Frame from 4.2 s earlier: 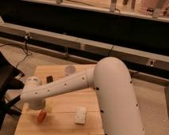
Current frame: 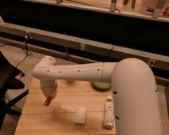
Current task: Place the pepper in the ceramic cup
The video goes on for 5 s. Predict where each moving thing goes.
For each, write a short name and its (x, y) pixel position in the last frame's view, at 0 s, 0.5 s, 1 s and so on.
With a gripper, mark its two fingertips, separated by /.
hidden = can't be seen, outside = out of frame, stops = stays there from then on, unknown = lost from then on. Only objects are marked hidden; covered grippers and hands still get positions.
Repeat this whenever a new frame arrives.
red pepper: (49, 100) (51, 96) (53, 92) (55, 88) (58, 85) (60, 81) (63, 77) (66, 73) (67, 70) (69, 69) (70, 68)
robot's right gripper: (52, 98)/(51, 98) (54, 94)/(53, 94) (56, 91)/(55, 90) (57, 86)/(56, 86) (59, 82)/(58, 82) (61, 79)/(60, 78) (64, 75)/(63, 75) (66, 73)/(65, 73) (69, 71)/(68, 71) (72, 70)/(71, 70) (73, 70)/(72, 69)

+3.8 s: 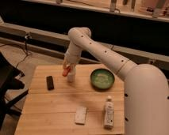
red pepper: (67, 71) (68, 70) (70, 69) (70, 68) (69, 67) (69, 66) (69, 66) (69, 67) (75, 71) (80, 81) (82, 84)
robot's right gripper: (69, 72)/(68, 71) (70, 71)/(69, 70) (72, 70)/(71, 69) (73, 70)/(72, 69) (71, 68)/(70, 67) (72, 67)/(71, 66) (75, 69)/(66, 64) (77, 71)/(64, 63) (78, 71)/(63, 62) (78, 70)/(63, 61) (79, 71)/(64, 62)

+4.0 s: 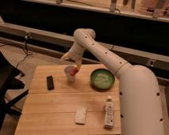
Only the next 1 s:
red pepper: (75, 71) (80, 81) (82, 84)

